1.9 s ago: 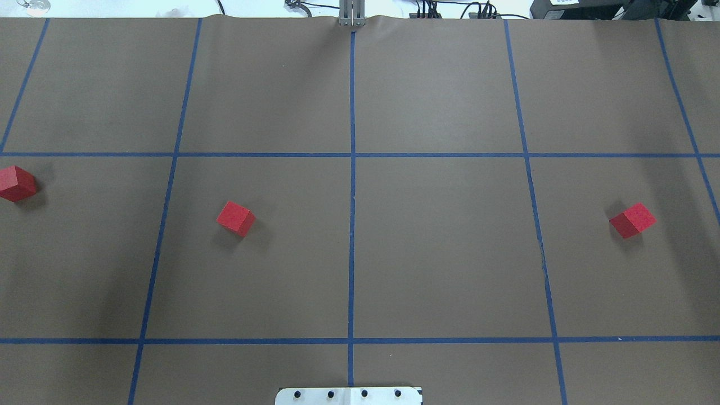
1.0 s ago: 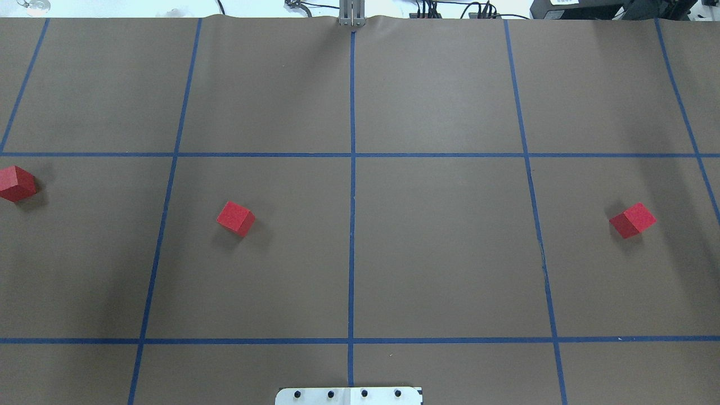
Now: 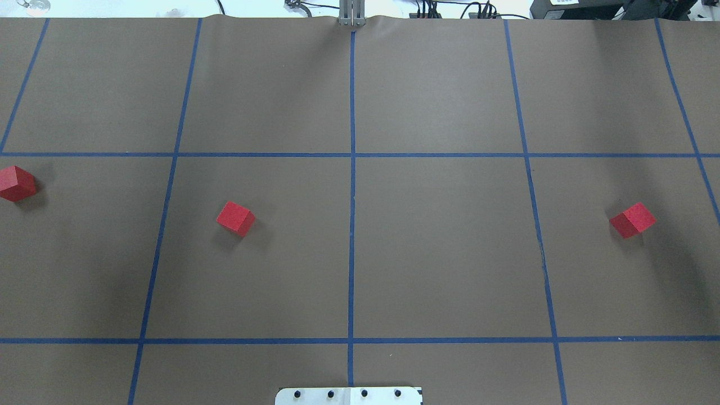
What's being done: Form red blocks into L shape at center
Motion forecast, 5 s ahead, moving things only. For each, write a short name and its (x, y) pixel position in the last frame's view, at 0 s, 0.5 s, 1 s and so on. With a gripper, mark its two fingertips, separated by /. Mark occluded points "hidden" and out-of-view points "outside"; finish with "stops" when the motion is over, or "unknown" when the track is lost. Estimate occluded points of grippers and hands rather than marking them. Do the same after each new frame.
red cube: (632, 220) (632, 220) (632, 220) (632, 220) (631, 220) (625, 219) (606, 199) (502, 196) (412, 204) (368, 223) (357, 230)
robot's right gripper: (717, 100)/outside (629, 148)/(666, 132) (635, 200)/(669, 184) (627, 220)/(661, 205) (627, 223)/(659, 208) (624, 220)/(644, 211) (584, 183)/(606, 177) (483, 174)/(507, 173) (398, 199)/(423, 200) (357, 218)/(382, 219) (344, 227)/(368, 228)

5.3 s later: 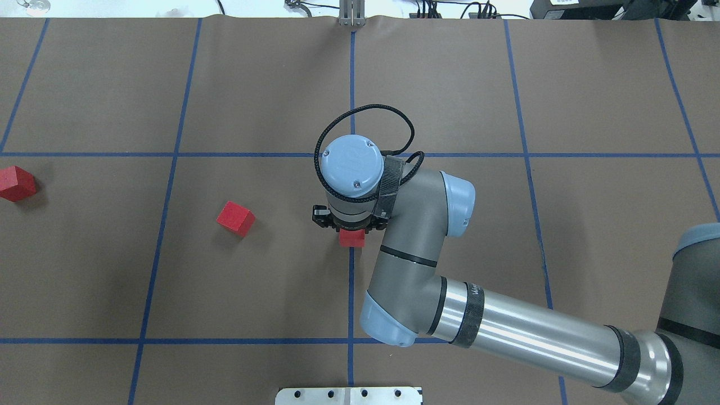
robot's left gripper: outside outside outside outside outside outside (78, 124)/(110, 141) (187, 184)/(218, 201) (202, 205)/(235, 221) (215, 200)/(249, 215) (216, 202)/(251, 218)
robot's right gripper: (342, 229)/(367, 230) (343, 230)/(367, 231) (340, 231)/(369, 231) (337, 230)/(372, 231) (348, 194)/(391, 195) (439, 131)/(483, 127) (600, 101)/(642, 90) (699, 138)/outside (713, 143)/outside stops

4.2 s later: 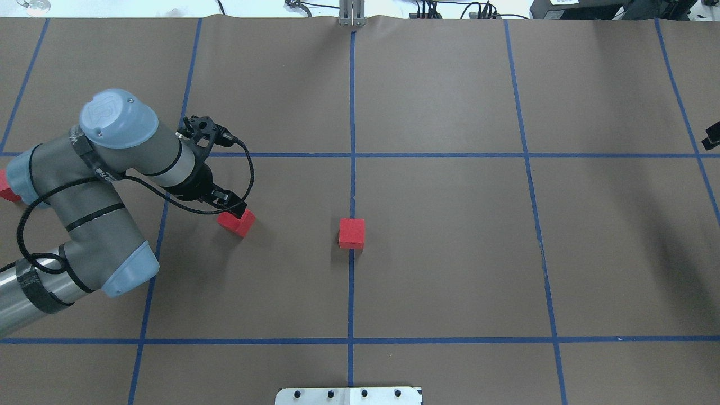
red cube: (236, 218) (236, 218) (236, 218) (236, 218) (236, 218) (242, 216) (262, 207) (311, 186) (350, 183) (357, 193) (358, 196)
robot's left gripper: (208, 200)/(242, 216) (216, 202)/(250, 217) (217, 204)/(252, 221) (222, 209)/(252, 223) (227, 211)/(250, 222) (230, 212)/(251, 221) (250, 200)/(273, 209) (306, 175)/(330, 181) (343, 180)/(368, 182) (348, 191)/(373, 193) (348, 193)/(372, 194)

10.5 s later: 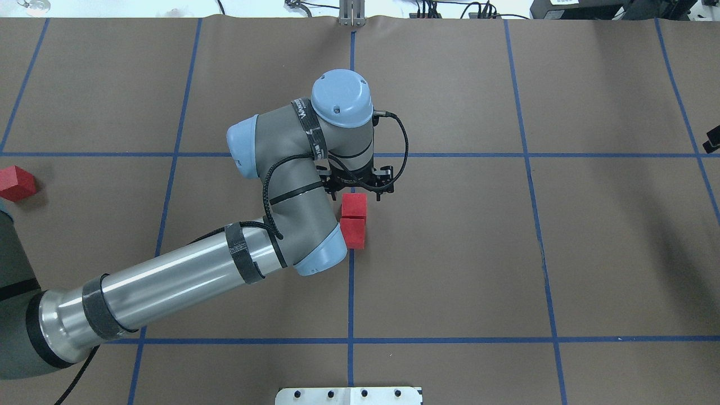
robot's left gripper: (340, 197)/(376, 198) (297, 188)/(340, 195) (166, 179)/(198, 202) (55, 169)/(73, 200) (4, 167)/(15, 197) outside/(6, 208) outside/(9, 206) (1, 173)/(14, 202) (3, 169)/(16, 198) (3, 170)/(17, 198) (6, 175)/(15, 199)

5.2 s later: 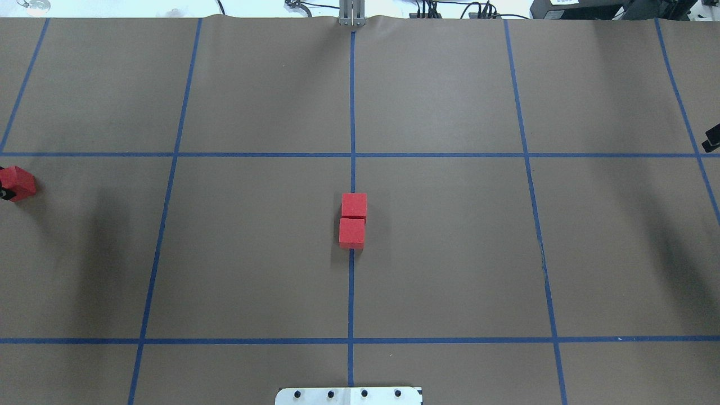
red cube: (16, 183) (17, 185) (35, 163) (73, 119) (148, 117) (205, 141) (261, 170) (295, 187) (310, 196) (324, 206) (325, 207)
robot's left gripper: (8, 178)/(16, 200) (9, 182)/(15, 203) (24, 167)/(29, 185) (69, 115)/(73, 136) (155, 111)/(159, 133) (201, 134)/(203, 158) (261, 163)/(260, 186) (295, 178)/(293, 200) (313, 188)/(311, 211) (321, 196)/(318, 219) (322, 197)/(319, 220)

